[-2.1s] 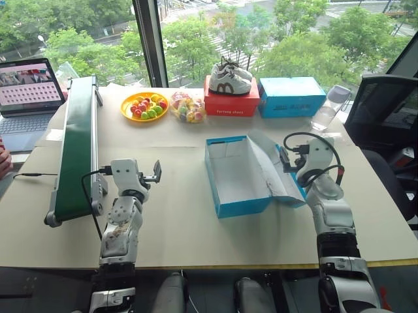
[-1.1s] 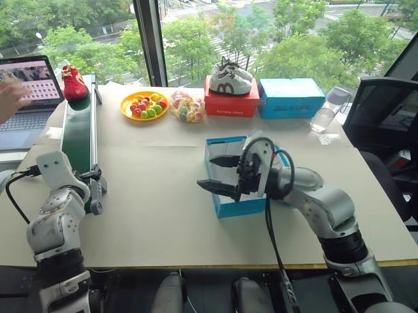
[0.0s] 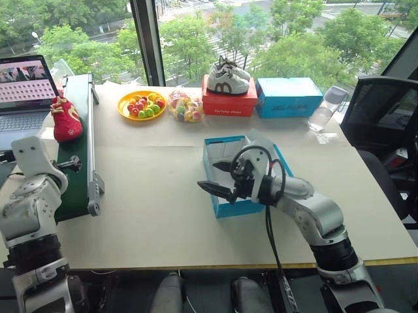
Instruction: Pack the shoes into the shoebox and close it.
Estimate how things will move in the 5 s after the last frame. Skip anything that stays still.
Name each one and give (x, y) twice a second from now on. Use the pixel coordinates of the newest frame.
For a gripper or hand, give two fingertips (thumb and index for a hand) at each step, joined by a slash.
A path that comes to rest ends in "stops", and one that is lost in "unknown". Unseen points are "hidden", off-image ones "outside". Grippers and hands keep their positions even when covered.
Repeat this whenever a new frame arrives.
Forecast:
red shoe: (66, 120) (65, 143) (64, 168) (64, 168) (82, 156) (162, 111) (200, 125) (204, 128) (211, 134) (213, 134) (225, 133)
left gripper: (41, 162)/(76, 158) (41, 160)/(76, 157) (47, 164)/(69, 160) (50, 165)/(66, 162) (68, 154)/(82, 151) (147, 111)/(159, 109) (186, 124)/(195, 123) (189, 127)/(199, 126) (197, 133)/(207, 132) (199, 132)/(209, 131) (199, 137)/(211, 139)
right gripper: (197, 183)/(212, 164) (199, 183)/(214, 165) (200, 183)/(215, 164) (203, 180)/(219, 163) (207, 169)/(224, 156) (217, 133)/(234, 131) (216, 131)/(222, 129) (219, 126)/(227, 125) (214, 129)/(222, 128) (212, 131)/(220, 130) (225, 131)/(232, 130)

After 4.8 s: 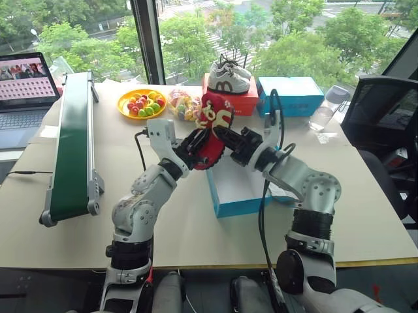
red shoe: (214, 130) (242, 137) (244, 158) (242, 160) stops
red shoe: hidden hidden hidden hidden (17, 80) (69, 83) (66, 100) (63, 117) (63, 136) (64, 157) (130, 135)
blue shoebox with hinged lid: (243, 175) (243, 175) (244, 173) (245, 168) stops
left gripper: (199, 129)/(209, 129) (200, 149)/(215, 153) (203, 157)/(219, 165) (200, 159)/(215, 166) (161, 157)/(181, 160) (65, 162)/(103, 160) (58, 162)/(96, 160) (51, 161)/(88, 160) (44, 163)/(78, 165) (54, 168)/(79, 169) (120, 149)/(144, 147)
right gripper: (213, 129)/(221, 128) (242, 135)/(248, 133) (242, 147)/(248, 145) (234, 139)/(240, 137) (220, 141)/(227, 134) (194, 195)/(205, 172) (188, 194)/(200, 172) (183, 194)/(195, 171) (181, 194)/(194, 171) (183, 194)/(196, 171) (190, 141)/(199, 136)
human hand: outside outside outside outside (17, 86)/(29, 81) (62, 73)/(73, 65) outside outside outside outside outside

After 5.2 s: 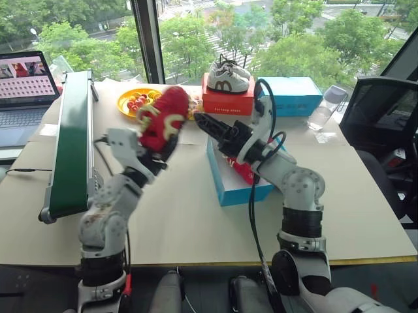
red shoe: (163, 122) (200, 128) (215, 137) (231, 149) (242, 160) (233, 170) (231, 174) (232, 174) (233, 175) (236, 172) (234, 171)
blue shoebox with hinged lid: (246, 166) (246, 166) (246, 166) (246, 166) (245, 166) (243, 168) (244, 168) (245, 168) (246, 168) (245, 163) (244, 155)
left gripper: (152, 139)/(176, 135) (189, 145)/(210, 145) (191, 151)/(212, 155) (191, 158)/(213, 167) (192, 163)/(213, 176) (194, 164)/(216, 177) (196, 164)/(218, 177) stops
right gripper: (194, 115)/(201, 118) (195, 117)/(205, 126) (209, 129)/(218, 135) (227, 145)/(234, 148) (239, 159)/(245, 159) (227, 165)/(231, 159) (230, 155)/(236, 147) (257, 174)/(263, 162) (285, 192)/(289, 177) (291, 167)/(307, 157) (286, 144)/(303, 138)

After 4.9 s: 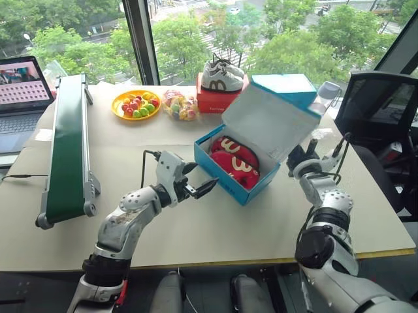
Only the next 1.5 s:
blue shoebox with hinged lid: (246, 154) (236, 161) (236, 164) (236, 164)
left gripper: (198, 164)/(219, 178) (198, 162)/(219, 176) (191, 160)/(212, 174) (178, 157)/(201, 168)
right gripper: (296, 146)/(314, 139) (247, 135)/(259, 133) (229, 134)/(238, 133) (224, 142)/(233, 142)

